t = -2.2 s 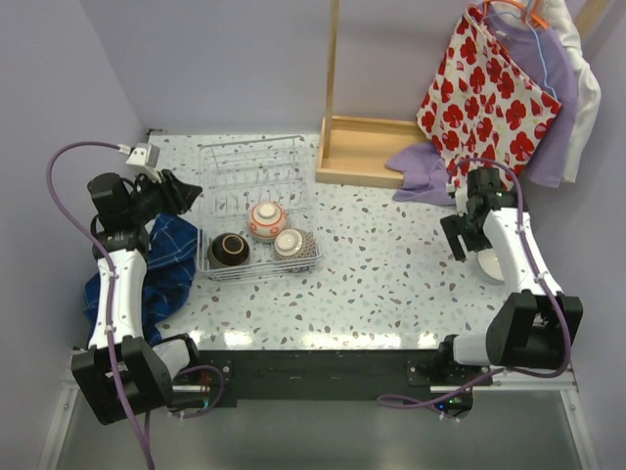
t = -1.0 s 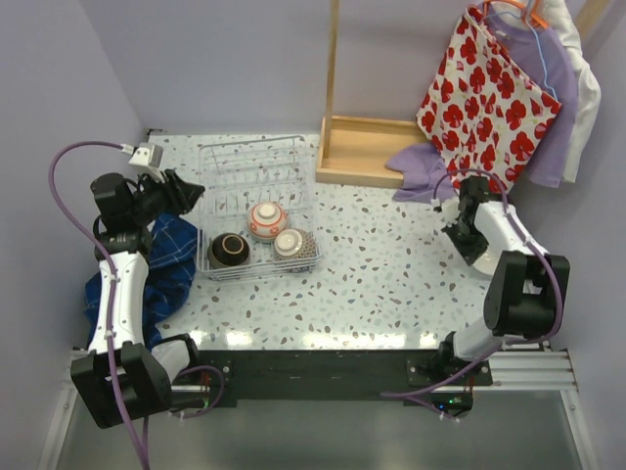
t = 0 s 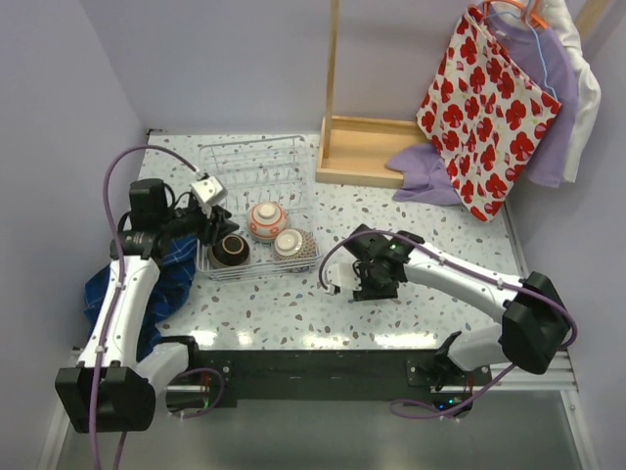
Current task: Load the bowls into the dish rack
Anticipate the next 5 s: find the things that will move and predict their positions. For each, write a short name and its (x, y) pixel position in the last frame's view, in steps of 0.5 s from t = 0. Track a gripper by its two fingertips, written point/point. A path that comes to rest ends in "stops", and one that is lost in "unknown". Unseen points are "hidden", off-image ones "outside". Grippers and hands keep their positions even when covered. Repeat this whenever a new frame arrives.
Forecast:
white bowl: hidden (377, 271) (377, 271) hidden hidden (343, 192) (287, 217) (271, 237) (259, 243) (252, 244) (246, 245)
black bowl: (229, 251) (229, 251) hidden (229, 251) (229, 251) (229, 251) (229, 251) (229, 251) (225, 251) (220, 248) (216, 245)
robot's left gripper: (231, 215)/(238, 225) (284, 240)/(286, 255) (347, 255)/(345, 271) (384, 277)/(381, 291) (385, 291)/(385, 291) (353, 221)/(353, 221) (285, 222)/(285, 222) (267, 238)/(267, 238) (253, 239)/(253, 239) (243, 239)/(243, 239) (239, 240)/(239, 240)
robot's right gripper: (384, 294)/(381, 280) (408, 252)/(423, 234) (436, 246)/(462, 235) (440, 245)/(470, 236) (442, 241)/(473, 232) (438, 231)/(467, 222) (413, 194)/(439, 180) (385, 193)/(407, 176) (379, 196)/(400, 177) (367, 208)/(385, 188) (307, 245)/(307, 243)

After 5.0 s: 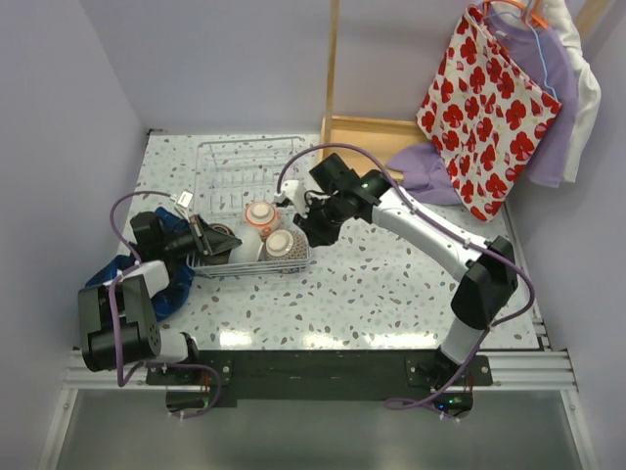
white bowl: (246, 245) (245, 245) (239, 248) (229, 246) (218, 244) (220, 243) (221, 240) (228, 246) (233, 253) stops
wire dish rack: (250, 207) (250, 207) (250, 207) (250, 207) (250, 207) (250, 207) (250, 207) (257, 210) (262, 213) stops
brown patterned bowl: (287, 248) (287, 248) (287, 248) (287, 248) (287, 248) (287, 248) (285, 249) (293, 252) (299, 254) stops
robot's left gripper: (239, 240)/(239, 240) (239, 240)/(239, 240) (238, 239)/(238, 239) (223, 223)/(228, 223) (190, 210)/(201, 211) (186, 226)/(197, 224) (200, 223)/(200, 223) (204, 227)/(207, 227) (205, 238)/(215, 235) (193, 230)/(193, 230) (195, 249)/(195, 249)
robot's right gripper: (311, 244)/(312, 242) (269, 255)/(269, 254) (252, 260)/(252, 259) (247, 257)/(247, 255) (234, 252)/(234, 250) (223, 244)/(224, 239) (235, 240)/(237, 231) (252, 246)/(255, 236) (261, 246)/(263, 236) (261, 246)/(262, 242) (261, 255)/(261, 252)

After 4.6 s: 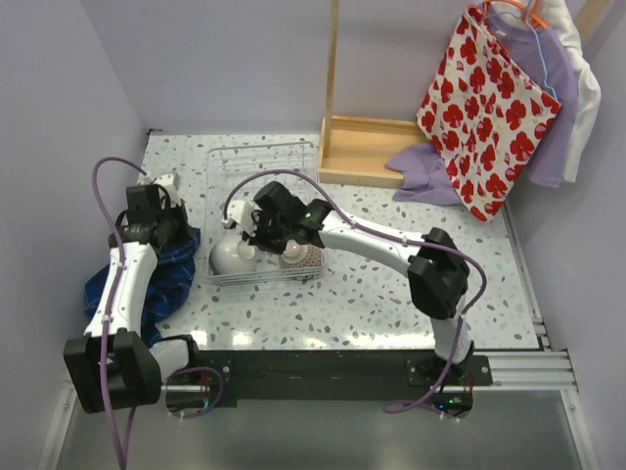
robot's left gripper: (192, 234)/(192, 234) (196, 250)/(196, 250) (206, 255)/(206, 255) (204, 254)/(204, 254) (203, 252)/(203, 252) (205, 254)/(205, 254) (206, 257)/(206, 257) (216, 252)/(216, 252) (213, 254)/(213, 254) (199, 237)/(203, 238) (191, 208)/(197, 209)
robot's right gripper: (261, 248)/(262, 245) (259, 253)/(259, 251) (249, 250)/(249, 247) (251, 257)/(252, 254) (251, 257)/(252, 254) (252, 258)/(252, 255) (253, 258)/(253, 255) (258, 263)/(259, 258) (256, 262)/(257, 258) (257, 264)/(260, 241) (274, 245)/(280, 222)

